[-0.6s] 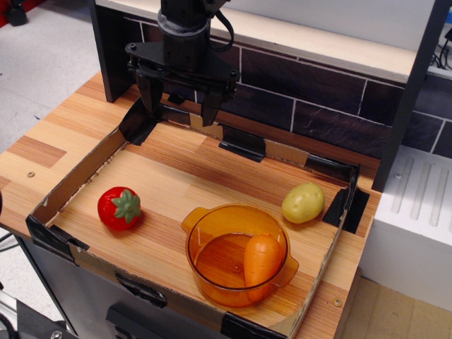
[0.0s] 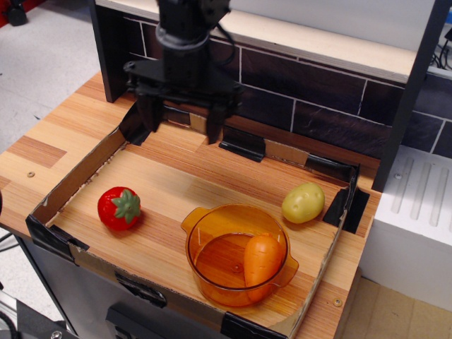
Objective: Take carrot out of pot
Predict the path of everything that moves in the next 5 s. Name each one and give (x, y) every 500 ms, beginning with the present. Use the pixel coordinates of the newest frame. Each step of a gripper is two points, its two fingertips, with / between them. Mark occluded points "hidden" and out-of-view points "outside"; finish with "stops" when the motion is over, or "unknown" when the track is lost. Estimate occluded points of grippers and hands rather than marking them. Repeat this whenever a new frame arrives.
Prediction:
orange toy carrot: (261, 266) (261, 266) (261, 266) (261, 266) (261, 266) (251, 267) (249, 273) (246, 238) (239, 179) (223, 152) (213, 168)
transparent orange pot: (239, 255) (239, 255) (239, 255) (239, 255) (239, 255) (240, 256) (244, 259) stops
black robot gripper: (152, 131)/(213, 143) (172, 178)/(238, 190) (193, 225)/(263, 236) (207, 250)/(278, 258) (207, 254)/(275, 261) (206, 262)/(275, 270) (215, 273)/(274, 279) (218, 243)/(270, 244) (211, 190)/(266, 185) (197, 164)/(245, 158) (188, 176)/(234, 172)

